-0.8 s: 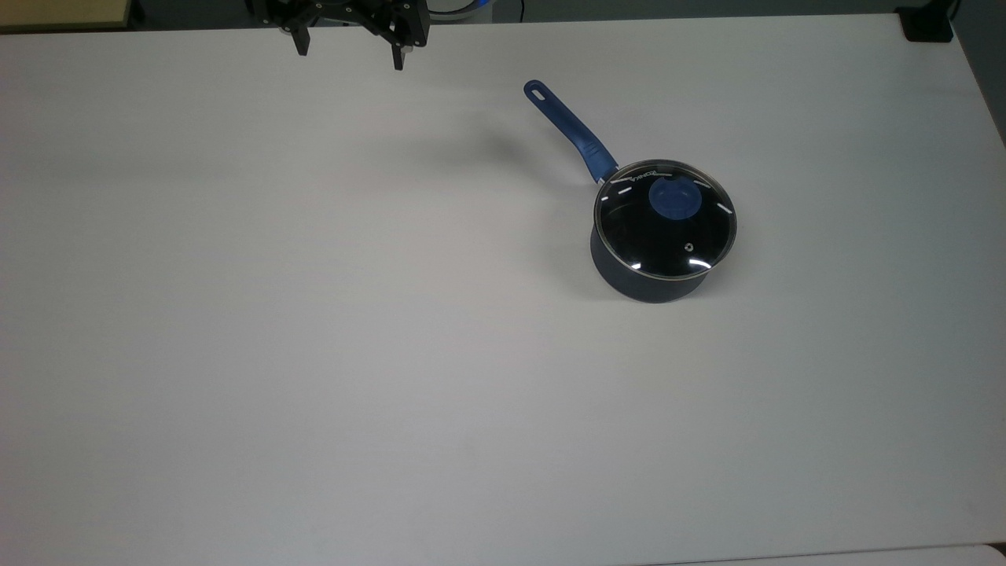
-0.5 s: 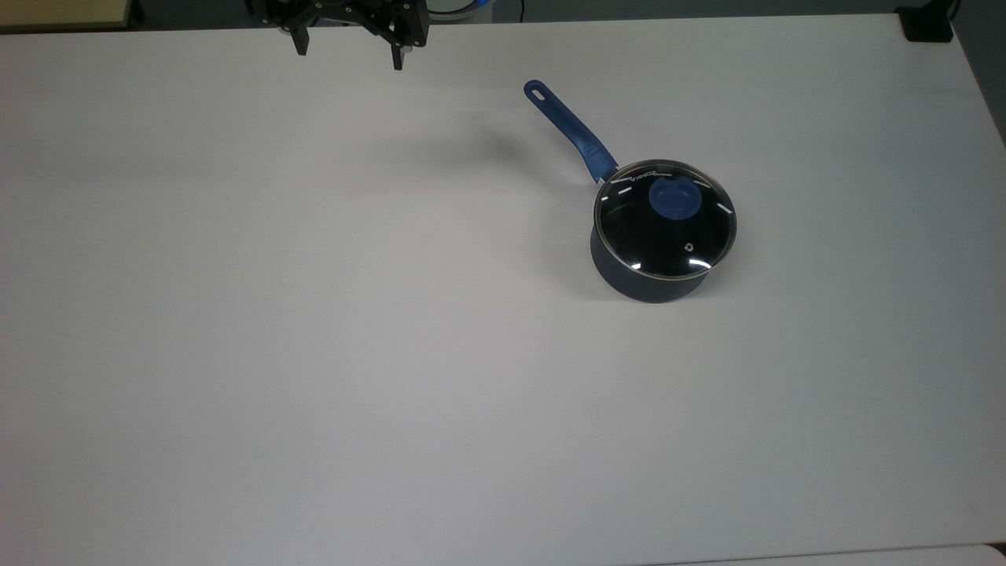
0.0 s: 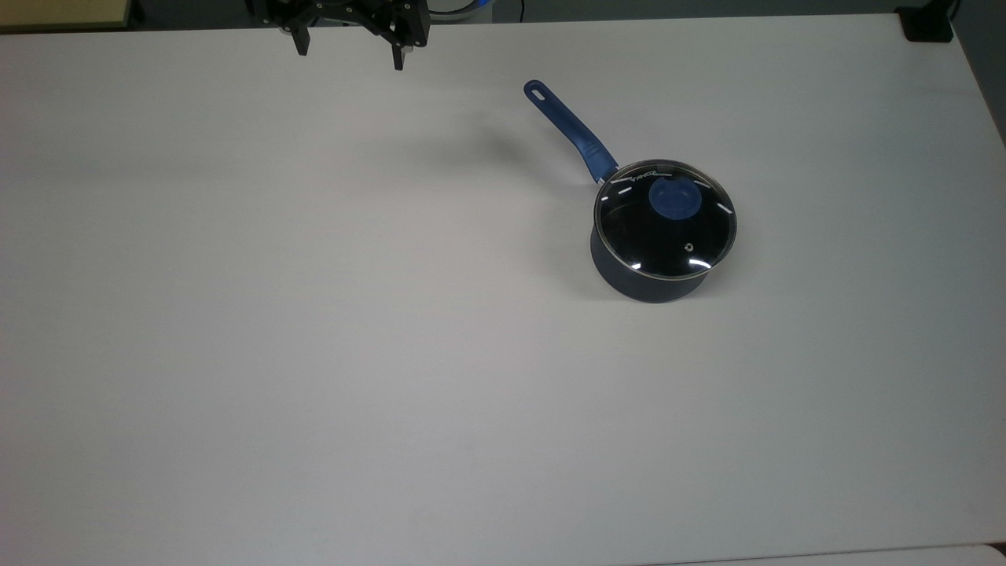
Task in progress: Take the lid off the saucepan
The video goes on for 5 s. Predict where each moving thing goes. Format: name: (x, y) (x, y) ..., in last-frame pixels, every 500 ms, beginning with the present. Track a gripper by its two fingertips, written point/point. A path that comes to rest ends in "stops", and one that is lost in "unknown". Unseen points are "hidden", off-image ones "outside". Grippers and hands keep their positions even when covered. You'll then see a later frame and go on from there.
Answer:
glass lid with blue knob: (665, 219) (665, 219) (665, 219) (665, 219) (665, 219) (665, 219) (666, 218) (668, 217) (665, 204) (611, 196) (494, 208)
black two-finger gripper: (302, 53)/(399, 69) (367, 78)/(463, 83) (543, 139)/(633, 133) (616, 178)/(697, 173) (626, 196)/(705, 192) (631, 211)/(709, 207) (637, 212)/(708, 209) (648, 208)/(711, 204) (645, 190)/(709, 188) (588, 181)/(653, 177) (465, 195)/(530, 192)

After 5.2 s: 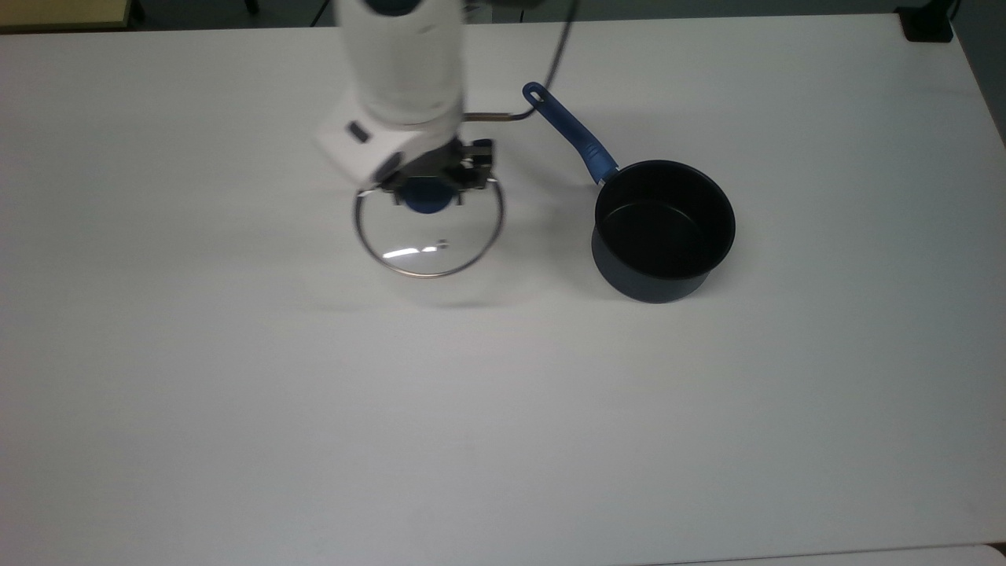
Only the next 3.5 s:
glass lid with blue knob: (429, 217) (381, 238) (383, 261) stops
black two-finger gripper: (396, 204)/(461, 203) (348, 229)/(409, 231) (352, 253)/(410, 257) (349, 258)/(407, 260) (347, 256)/(409, 258) (339, 241)/(417, 247) (334, 163)/(419, 174) (324, 112)/(415, 123)

